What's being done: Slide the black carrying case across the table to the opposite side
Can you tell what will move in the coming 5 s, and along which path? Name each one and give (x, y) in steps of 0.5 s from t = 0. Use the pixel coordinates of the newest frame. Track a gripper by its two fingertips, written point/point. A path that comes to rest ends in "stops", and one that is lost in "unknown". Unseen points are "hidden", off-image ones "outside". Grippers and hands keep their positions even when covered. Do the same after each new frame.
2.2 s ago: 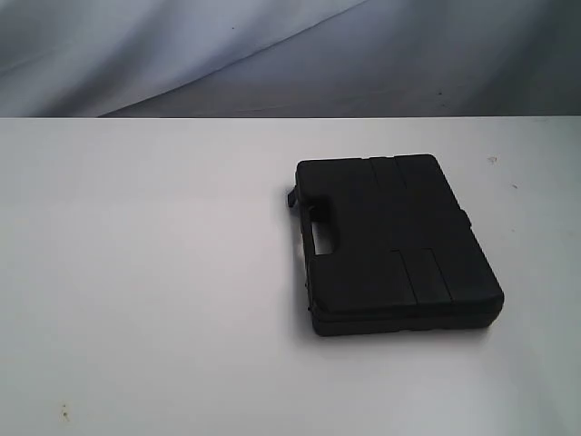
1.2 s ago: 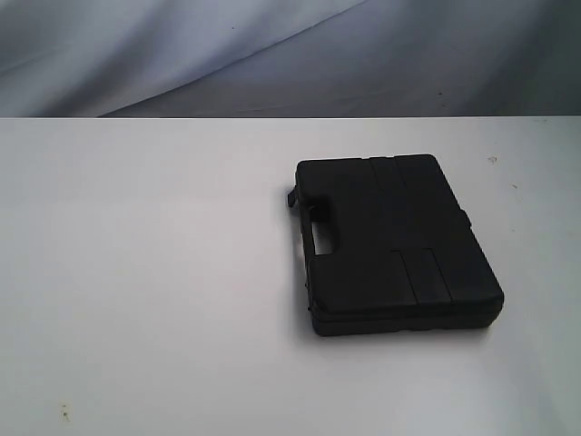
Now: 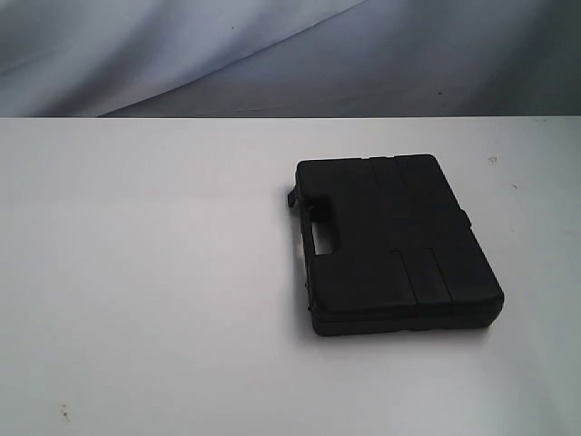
robot's right gripper: outside outside outside outside outside outside outside outside (426, 104)/(426, 104) (328, 195)/(328, 195) (294, 215)/(294, 215)

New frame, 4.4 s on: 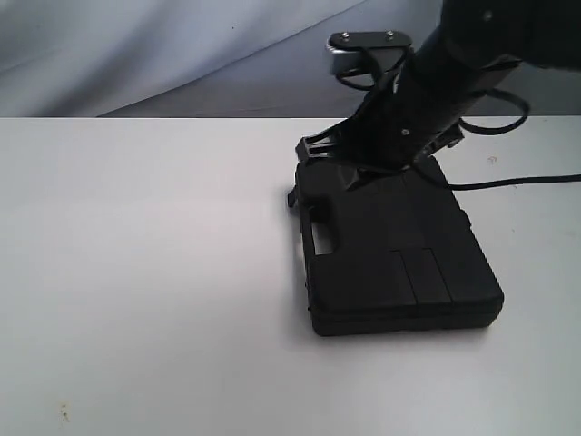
black carrying case: (395, 242) (395, 242) (395, 242) (395, 242) (394, 241) (390, 241) (347, 234) (318, 231) (300, 229) (301, 224) (299, 223)
robot's right gripper: (341, 183)/(341, 183) (293, 209)/(293, 209) (280, 221)/(310, 221) (286, 227)/(319, 225) (284, 246)/(317, 244) (288, 246)/(302, 246) (242, 235)/(255, 236) (207, 231)/(220, 234) (207, 232)/(220, 235) (211, 221)/(223, 224) (208, 222)/(220, 225)

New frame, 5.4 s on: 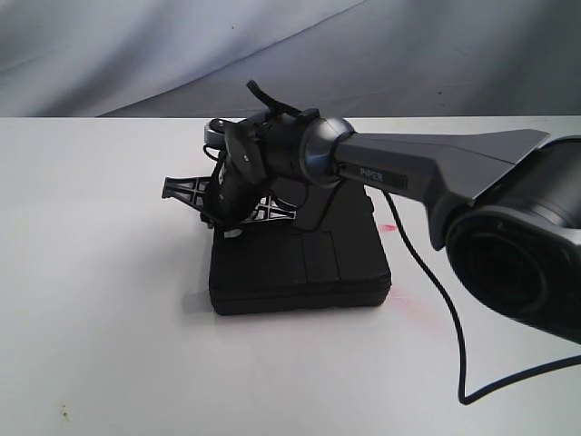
robot's right gripper: (205, 223)/(218, 226) (201, 222)/(222, 226) (206, 220)/(230, 222) (209, 215)/(233, 216) (214, 169)/(235, 168) (218, 95)/(218, 95) (375, 26)/(375, 26) outside outside outside outside

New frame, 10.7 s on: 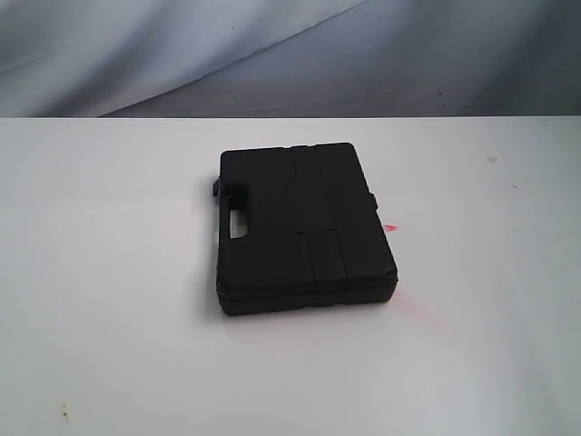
robot's left gripper: outside outside outside outside outside outside outside outside outside (33, 179)/(33, 179) (159, 188)/(159, 188)

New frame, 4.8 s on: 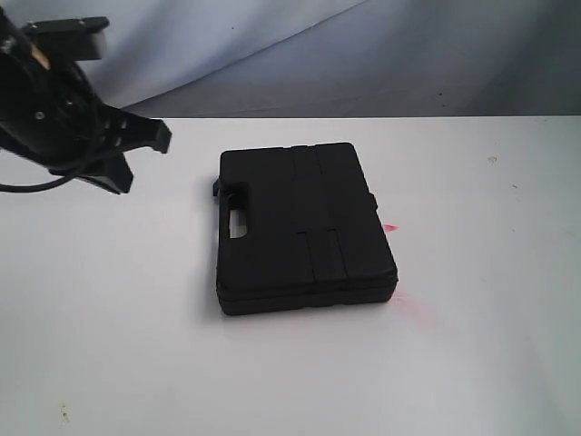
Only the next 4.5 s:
robot's left gripper: (127, 188)/(127, 188) (166, 184)/(166, 184) (183, 178)/(183, 178) (219, 211)/(219, 211) (231, 208)/(232, 208) (229, 200)/(229, 200) (224, 214)/(228, 213) (224, 209)/(256, 205) (207, 209)/(239, 205) (208, 225)/(239, 222)

